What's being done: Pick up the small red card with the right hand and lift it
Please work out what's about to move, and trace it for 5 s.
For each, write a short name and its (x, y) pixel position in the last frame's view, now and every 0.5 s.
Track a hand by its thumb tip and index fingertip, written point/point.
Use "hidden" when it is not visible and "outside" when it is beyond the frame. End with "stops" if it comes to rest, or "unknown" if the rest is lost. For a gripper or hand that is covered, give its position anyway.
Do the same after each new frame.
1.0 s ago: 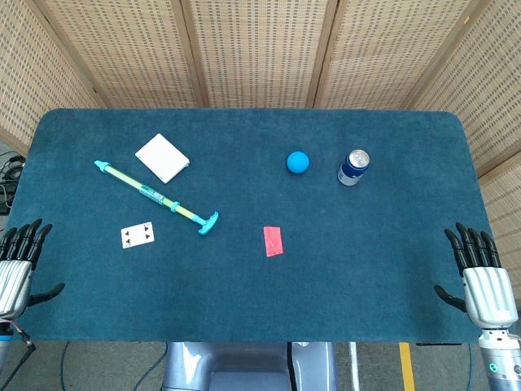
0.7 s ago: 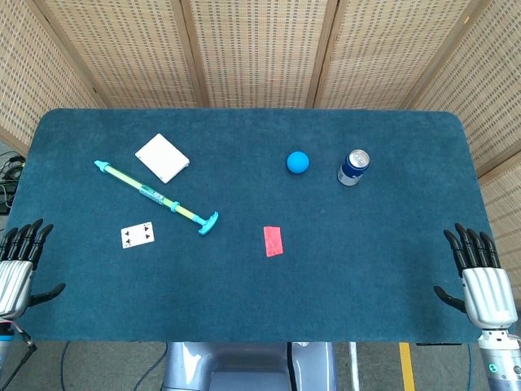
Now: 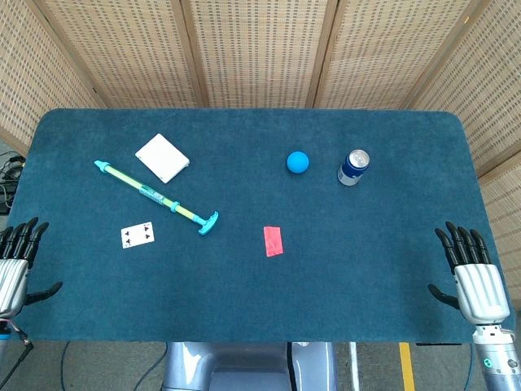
right robot hand: (429, 286)/(436, 230) (403, 261)/(405, 207) (335, 254)/(332, 199) (298, 265)/(293, 212) (278, 267)/(273, 216) (274, 261)/(269, 214) (274, 256)/(268, 212) (276, 252)/(269, 210) (278, 248)/(270, 209) (278, 261)/(270, 218) (276, 255)/(269, 216)

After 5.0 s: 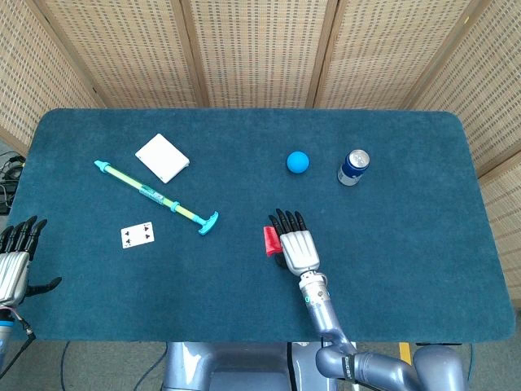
small red card: (273, 240) (273, 240) (273, 240) (272, 240) (272, 240) (271, 239) (270, 239) (268, 238) (266, 233) (266, 224) (268, 205)
right robot hand: (276, 255)/(269, 216) (277, 251)/(276, 232) (277, 249)/(279, 241) (277, 248)/(278, 245) (277, 248)/(278, 245) (275, 248)/(276, 244) (272, 245)/(272, 242) (267, 240)/(266, 236) (265, 231)/(264, 228) (267, 218)/(267, 214) (270, 205)/(270, 201)

